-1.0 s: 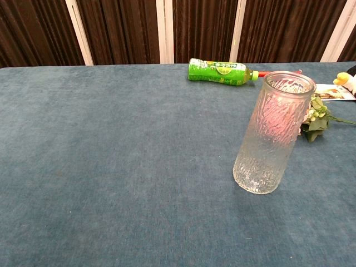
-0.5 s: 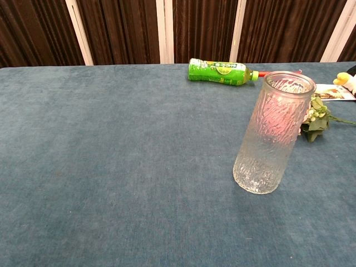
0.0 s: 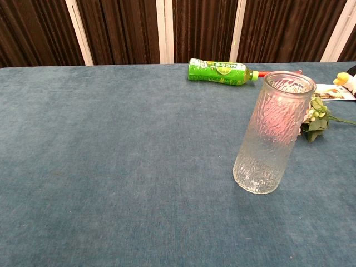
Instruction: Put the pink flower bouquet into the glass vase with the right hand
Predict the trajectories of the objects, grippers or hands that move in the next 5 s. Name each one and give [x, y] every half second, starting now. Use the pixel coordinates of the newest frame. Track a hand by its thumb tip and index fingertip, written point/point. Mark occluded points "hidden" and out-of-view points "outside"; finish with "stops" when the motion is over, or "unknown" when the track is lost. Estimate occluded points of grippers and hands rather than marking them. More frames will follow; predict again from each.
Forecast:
pink flower bouquet: [299, 116] [299, 116] [299, 116] [299, 116] [299, 116] [299, 118] [295, 108] [298, 71] [309, 11] [279, 6] [291, 15]
right robot hand: outside outside [344, 117]/[315, 67] [322, 127]/[299, 86] [301, 135]/[285, 101] [294, 133]/[283, 107] [294, 115]/[284, 94] [294, 72]/[290, 54] outside outside outside

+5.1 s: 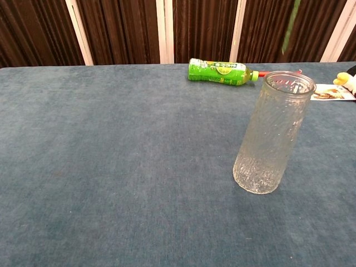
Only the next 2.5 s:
pink flower bouquet: [293, 17] [306, 28] [310, 32] [300, 48] [294, 55] [293, 56]

